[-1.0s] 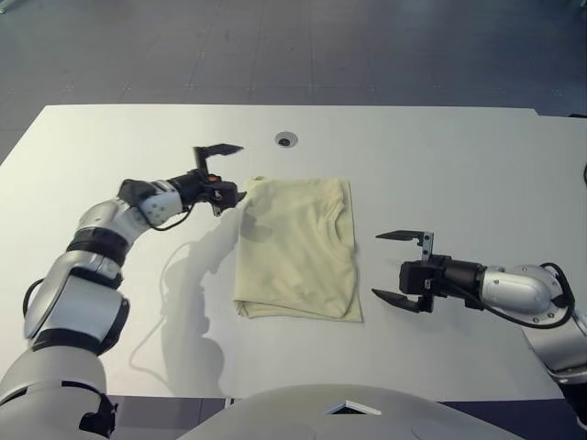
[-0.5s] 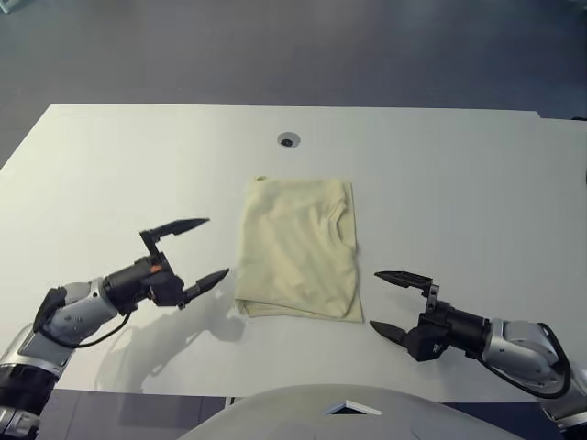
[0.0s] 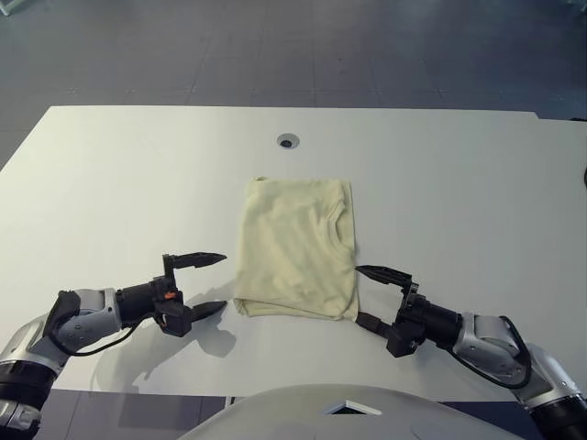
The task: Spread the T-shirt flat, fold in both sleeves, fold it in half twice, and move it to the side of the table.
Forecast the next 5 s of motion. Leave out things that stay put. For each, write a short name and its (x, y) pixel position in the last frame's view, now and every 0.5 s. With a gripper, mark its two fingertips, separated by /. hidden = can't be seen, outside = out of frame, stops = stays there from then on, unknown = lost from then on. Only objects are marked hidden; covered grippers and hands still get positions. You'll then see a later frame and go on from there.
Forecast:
pale yellow T-shirt: (298, 249) (298, 249) (298, 249) (298, 249) (299, 250) (302, 258) (307, 279) (309, 276) (312, 268) (313, 262) (313, 262)
left gripper: (227, 257)/(227, 302) (249, 262)/(246, 300) (252, 284)/(248, 302) (252, 285)/(249, 292) (254, 285)/(249, 292) (254, 292)/(250, 299) (247, 309)/(243, 319) (241, 265)/(240, 275) (247, 240)/(247, 250) (249, 202)/(254, 221) (281, 211)/(289, 236)
right gripper: (355, 268)/(349, 314) (352, 272)/(347, 316) (359, 284)/(355, 327) (346, 272)/(345, 312) (338, 289)/(342, 312) (348, 311)/(352, 320) (370, 317)/(370, 328) (372, 261)/(368, 270) (366, 233)/(362, 242) (363, 215)/(360, 227) (339, 219)/(336, 229)

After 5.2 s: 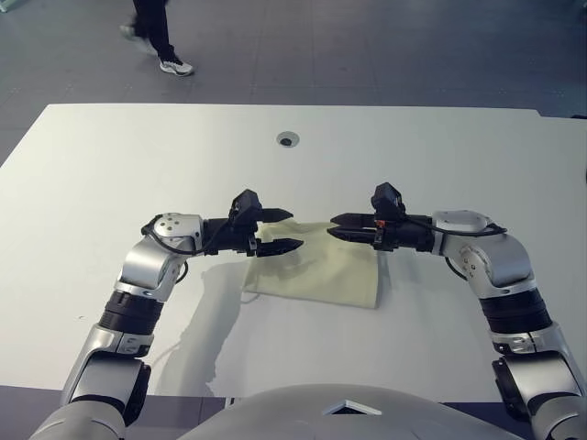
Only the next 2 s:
pale yellow T-shirt: (313, 262) (311, 260) (301, 251) (371, 226) (462, 197)
left gripper: (293, 215)/(304, 242) (288, 207)/(302, 231) (261, 193)/(284, 219) (215, 152)/(253, 174) (166, 103)/(219, 121)
right gripper: (329, 220)/(326, 230) (309, 240)/(307, 246) (294, 241)/(288, 253) (376, 214)/(347, 225) (481, 181)/(425, 190)

